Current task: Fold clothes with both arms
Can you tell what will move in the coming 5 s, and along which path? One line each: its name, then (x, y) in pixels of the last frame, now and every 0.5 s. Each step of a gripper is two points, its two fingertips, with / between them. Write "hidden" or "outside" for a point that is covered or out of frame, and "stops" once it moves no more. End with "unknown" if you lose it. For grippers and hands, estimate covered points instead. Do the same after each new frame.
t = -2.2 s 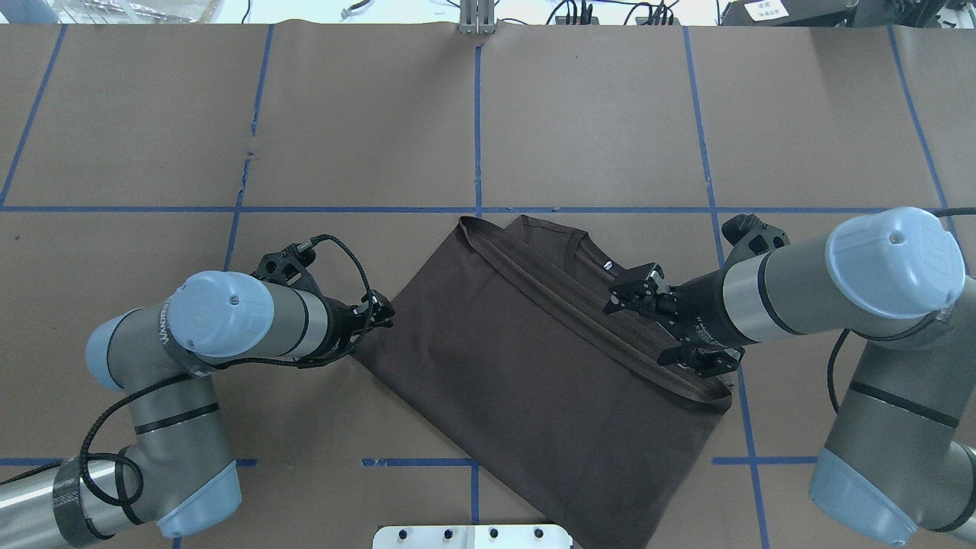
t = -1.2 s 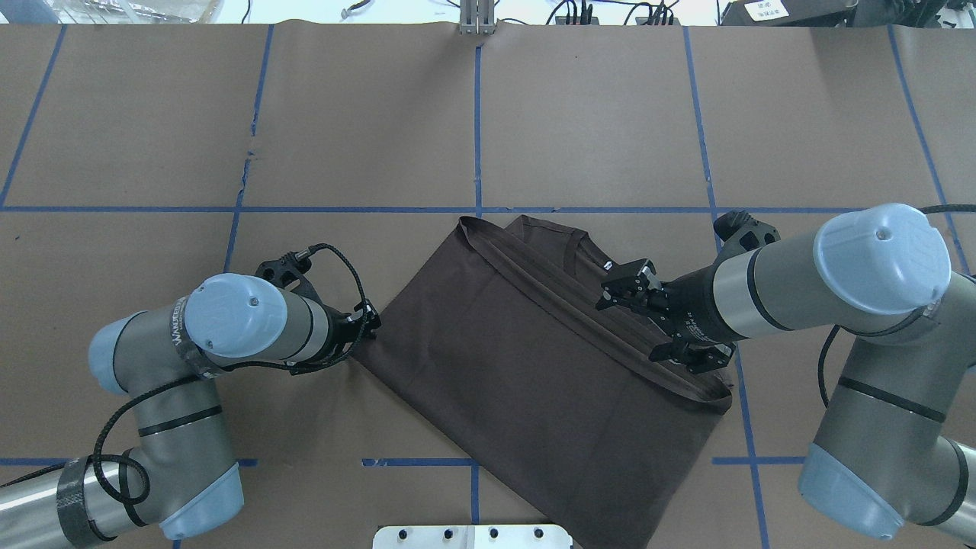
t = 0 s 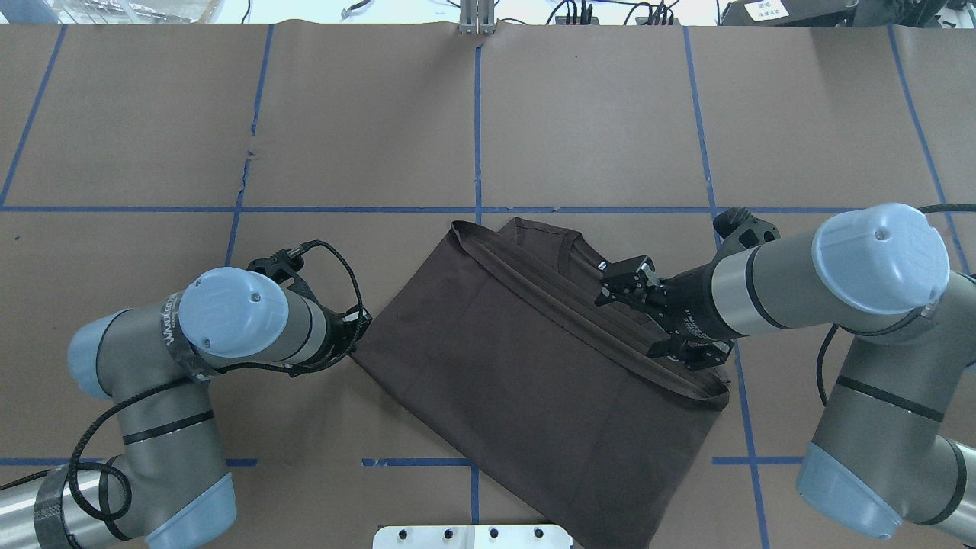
dark brown T-shirt: (541, 372) (527, 347) (498, 301) (490, 272) (488, 264) stops
robot's left gripper: (348, 345)/(349, 344) (352, 248)/(353, 248) (384, 153)/(385, 152) (405, 113)/(406, 112) (381, 120)/(411, 104) (349, 166)/(384, 148) stops
robot's right gripper: (601, 300)/(649, 347) (603, 283)/(649, 329) (592, 278)/(638, 324) (571, 274)/(617, 320) (542, 298)/(590, 338) (525, 350)/(583, 367) (533, 364)/(591, 367) (558, 368)/(616, 367) (587, 367)/(647, 365) (558, 361)/(611, 379) (557, 372)/(584, 393)

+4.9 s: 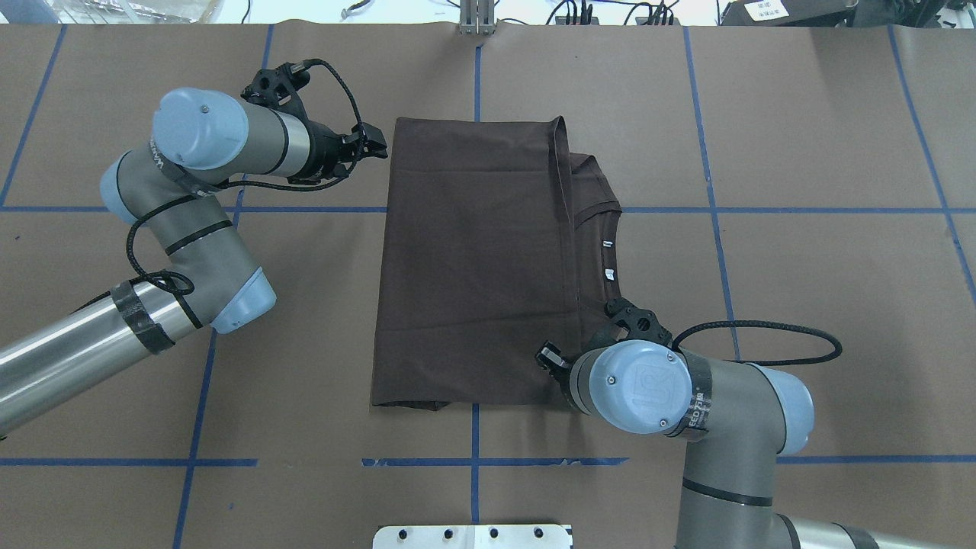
robot's left gripper: (347, 171)/(383, 153) (347, 171)/(383, 153) (347, 170)/(383, 152) (347, 170)/(383, 152) (343, 171)/(379, 153) (334, 180)/(370, 161) (349, 261)/(386, 238) (361, 358)/(396, 334) (361, 410)/(392, 388) (367, 416)/(395, 397) (373, 420)/(395, 405)
robot's right gripper: (557, 371)/(584, 392) (560, 374)/(586, 396) (567, 376)/(594, 399) (569, 381)/(595, 403) (578, 391)/(583, 396) (575, 390)/(578, 393) (575, 389)/(578, 392) (578, 385)/(582, 388) stops

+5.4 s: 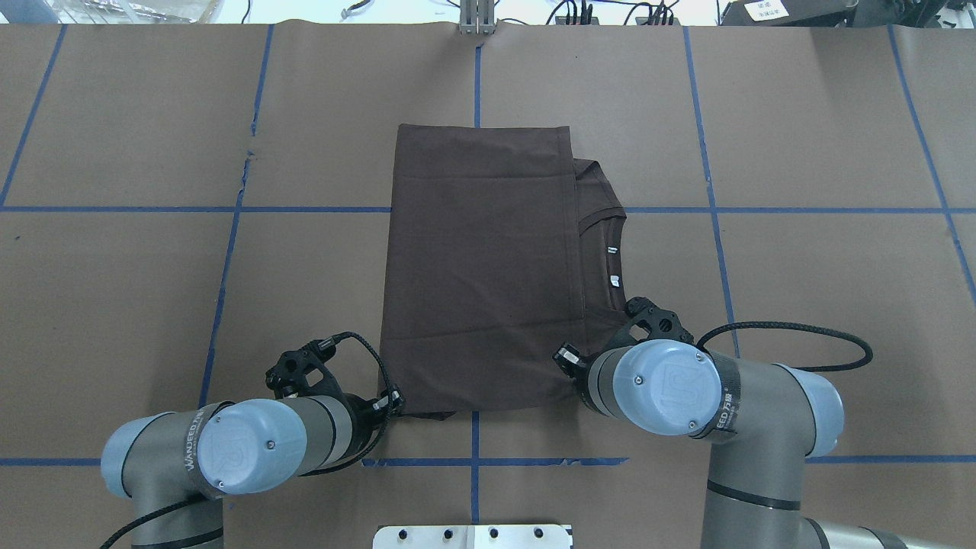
dark brown T-shirt: (496, 270) (495, 284) (495, 297) (494, 311) (491, 288) (499, 265) (502, 258) (503, 254) (497, 245) stops
robot's left gripper: (379, 421)/(397, 409) (392, 413)/(393, 413) (394, 407)/(394, 406) (383, 439)/(384, 438) (392, 380)/(393, 380) (374, 296)/(375, 296) (380, 239)/(381, 238) (382, 217)/(382, 216) (374, 177)/(377, 176) (327, 142)/(364, 126) (232, 150)/(285, 143)
robot's right gripper: (581, 381)/(584, 383) (582, 380)/(585, 382) (579, 381)/(583, 384) (600, 399)/(603, 402) (592, 335)/(595, 338) (582, 260)/(585, 263) (566, 215)/(569, 218) (562, 201)/(564, 204) (551, 170)/(557, 176) (573, 101)/(606, 130) (708, 82)/(754, 111)

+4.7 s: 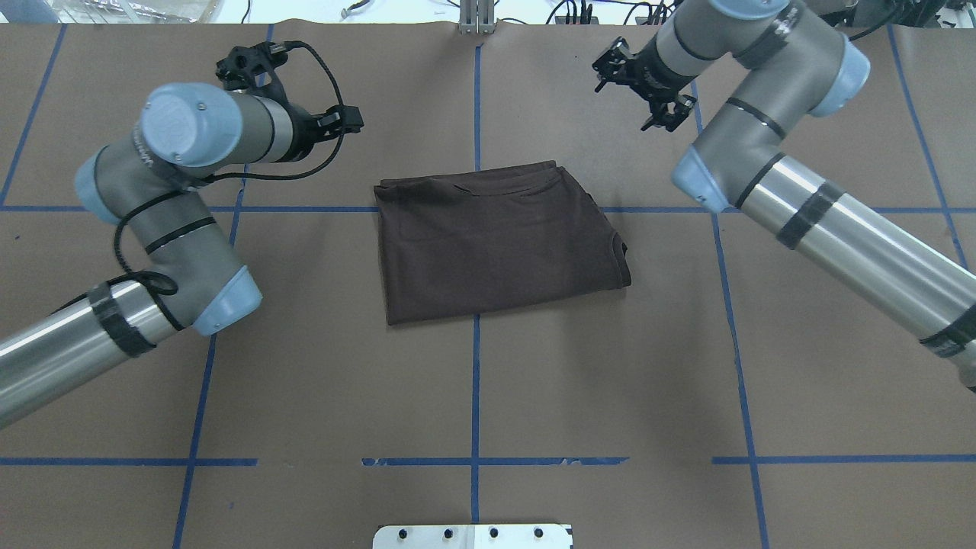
robot's left gripper: (305, 146)/(354, 128) (160, 138)/(215, 140) outside outside outside outside outside outside stops
robot's right gripper: (603, 92)/(645, 126) (792, 86)/(841, 106) (961, 114)/outside outside outside outside outside outside outside outside outside

